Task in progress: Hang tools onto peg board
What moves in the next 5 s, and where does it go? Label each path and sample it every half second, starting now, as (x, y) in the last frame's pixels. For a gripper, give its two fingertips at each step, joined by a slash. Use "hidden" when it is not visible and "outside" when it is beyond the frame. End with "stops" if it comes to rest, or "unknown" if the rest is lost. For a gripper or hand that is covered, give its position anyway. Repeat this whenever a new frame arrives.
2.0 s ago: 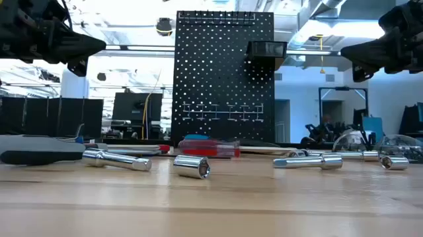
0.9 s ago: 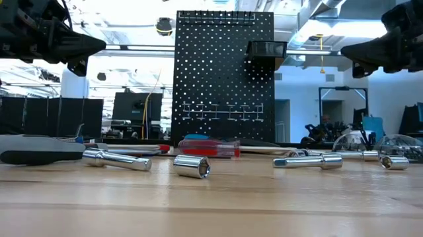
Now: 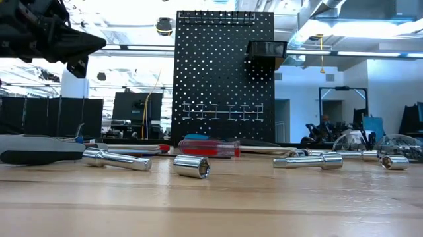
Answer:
short chrome socket: (395, 162) (395, 162) (395, 162) (395, 162) (395, 162) (393, 162) (366, 87) hidden hidden hidden hidden
robot's left gripper: (105, 50)/(105, 50) (104, 50)/(104, 50) (103, 45)/(103, 45) (104, 53)/(104, 53) (104, 65)/(104, 65) (105, 68)/(105, 68) stops
robot's right gripper: outside outside outside/(395, 68) (408, 132)/(380, 136) (413, 170)/(387, 167) (403, 172)/(389, 171) (359, 86)/(352, 89) (245, 8)/(247, 9) (259, 39)/(261, 39) (263, 49)/(265, 49) (263, 50)/(265, 50)

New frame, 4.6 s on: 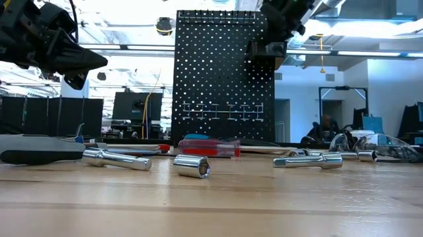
chrome extension bar: (308, 161) (308, 161) (308, 161) (308, 161) (307, 162) (307, 162) (301, 162) (301, 159) (299, 159) (298, 159) (292, 141)
robot's right gripper: (262, 49)/(265, 50) (263, 50)/(265, 50) (258, 44)/(264, 45) outside (336, 88)/(323, 94) (345, 176)/(321, 170) (325, 175)/(318, 173) (323, 160)/(317, 160) (333, 176)/(327, 174) (325, 176)/(315, 173) (317, 170)/(314, 168)

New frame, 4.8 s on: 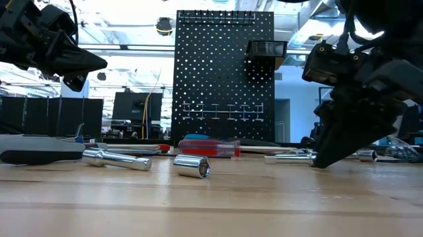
chrome extension bar: (297, 159) (285, 114) (273, 68) (264, 32) hidden hidden hidden hidden hidden hidden hidden
robot's left gripper: (105, 71)/(105, 71) (105, 71)/(105, 71) (105, 71)/(105, 71) (105, 71)/(105, 71) (105, 70)/(105, 70) (105, 71)/(105, 71) (110, 74)/(110, 74) (110, 78)/(110, 78) stops
robot's right gripper: (318, 174)/(315, 172) (287, 83)/(285, 85) (262, 13)/(264, 13) (268, 38)/(271, 38) (267, 56)/(270, 56) (263, 49)/(271, 51) (255, 28)/(263, 32) outside/(265, 3) (308, 40)/(308, 45) (328, 112)/(324, 114) (330, 137)/(325, 137)

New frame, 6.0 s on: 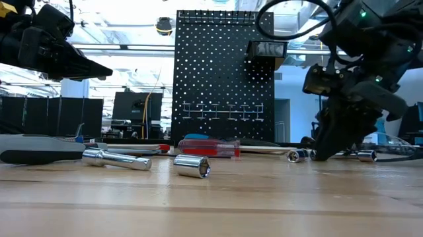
short chrome socket: (317, 155) (304, 105) hidden hidden hidden hidden hidden hidden hidden hidden hidden
robot's right gripper: (320, 164)/(315, 163) (315, 128)/(313, 128) outside (259, 35)/(261, 35) (264, 54)/(266, 54) (262, 49)/(270, 49) (270, 3)/(275, 5) (370, 68)/(361, 79) (374, 138)/(374, 139) (364, 168)/(368, 163) (366, 164)/(366, 164)

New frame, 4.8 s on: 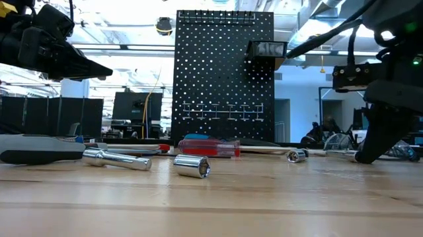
chrome extension bar: (346, 155) (349, 156) (352, 156) (340, 152) (317, 125) (266, 28) (262, 29) hidden hidden hidden hidden
robot's right gripper: (369, 168)/(369, 168) (373, 153)/(373, 153) (375, 156)/(379, 152) (353, 169)/(362, 165) (333, 135)/(335, 135) (267, 20)/(269, 19) (269, 34)/(271, 34) (273, 46)/(276, 46) (269, 45)/(276, 46) (266, 0)/(271, 4) (319, 37)/(311, 38)

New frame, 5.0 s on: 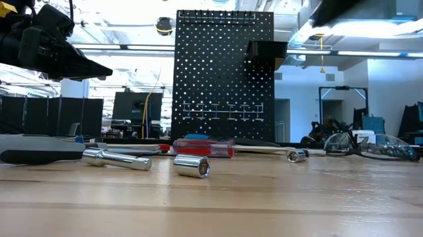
chrome hex socket: (296, 156) (302, 156) (308, 156) (311, 156) (313, 157) (314, 156) (310, 151) (300, 111) (275, 58) (260, 25) hidden
robot's right gripper: (319, 37)/(311, 38) (322, 119)/(299, 114) (312, 164)/(291, 158) (298, 130)/(285, 130) (311, 129)/(319, 137) (313, 166)/(321, 167) (318, 168)/(320, 167) (311, 118)/(311, 120) (265, 6)/(268, 7) (261, 32)/(265, 33) (260, 48)/(264, 49)

